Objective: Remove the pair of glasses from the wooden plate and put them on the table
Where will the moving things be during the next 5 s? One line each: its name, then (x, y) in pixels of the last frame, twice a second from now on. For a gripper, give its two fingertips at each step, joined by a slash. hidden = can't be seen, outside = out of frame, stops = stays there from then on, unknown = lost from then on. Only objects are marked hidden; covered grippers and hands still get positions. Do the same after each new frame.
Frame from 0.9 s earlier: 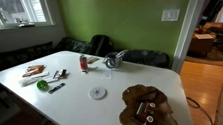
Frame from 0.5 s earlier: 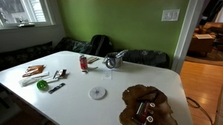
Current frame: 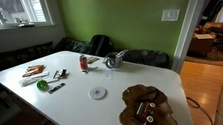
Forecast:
dark sunglasses: (148, 97) (148, 97) (148, 97) (148, 97) (148, 97) (148, 97) (148, 97) (148, 97) (148, 98) (144, 92) (142, 80)
gripper: (208, 22)/(201, 25) (208, 22)/(201, 25) (196, 30)/(194, 35) (176, 56)/(180, 63) (174, 59)/(179, 66) (170, 78)/(182, 88) (157, 92)/(172, 105) (150, 92)/(163, 101) (153, 99)/(158, 103) (153, 100)/(155, 101) (146, 78)/(147, 80)

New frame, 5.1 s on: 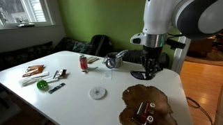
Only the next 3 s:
dark sunglasses: (143, 75) (146, 65) (155, 65) (163, 69) (164, 71) (165, 72) (166, 73)
gripper: (147, 76)/(149, 78) (145, 62)/(146, 64) (155, 65)/(154, 66) (163, 71)/(162, 72) (162, 70)/(161, 71) (166, 72)/(164, 72) (167, 71)/(163, 71)

